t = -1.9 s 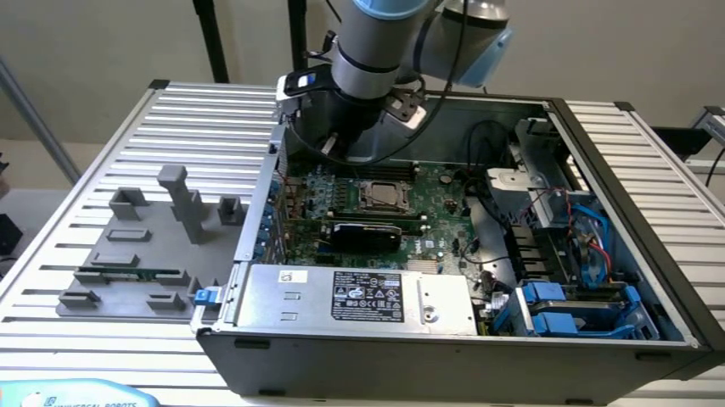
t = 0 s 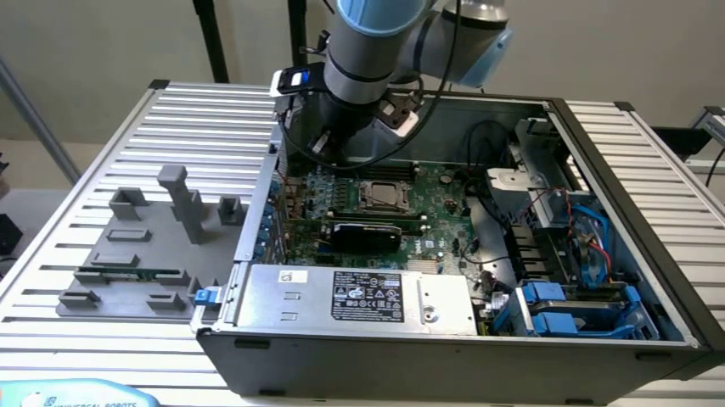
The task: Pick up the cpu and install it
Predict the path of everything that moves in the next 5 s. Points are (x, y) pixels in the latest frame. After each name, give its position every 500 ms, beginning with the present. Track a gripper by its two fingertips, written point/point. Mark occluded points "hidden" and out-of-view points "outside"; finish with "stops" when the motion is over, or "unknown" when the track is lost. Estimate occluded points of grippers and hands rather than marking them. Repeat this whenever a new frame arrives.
metal CPU socket lever: (346, 167) (346, 167) (346, 167) (346, 167) (348, 167) (352, 165) (356, 165) (359, 164) stops
gripper: (333, 156)/(334, 156) (334, 153)/(334, 153) (336, 154)/(336, 154) (341, 154)/(342, 153) (349, 154)/(350, 153) (359, 154)/(359, 154) (369, 155)/(369, 155) (369, 158)/(369, 158) (368, 162)/(369, 162) (368, 166)/(368, 166) (367, 168)/(367, 167)

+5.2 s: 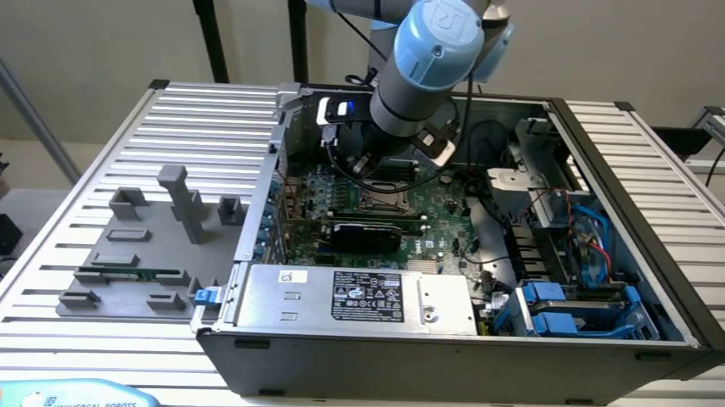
metal CPU socket lever: (362, 164) (365, 165) (367, 165) (369, 166) (372, 167) (374, 168) stops

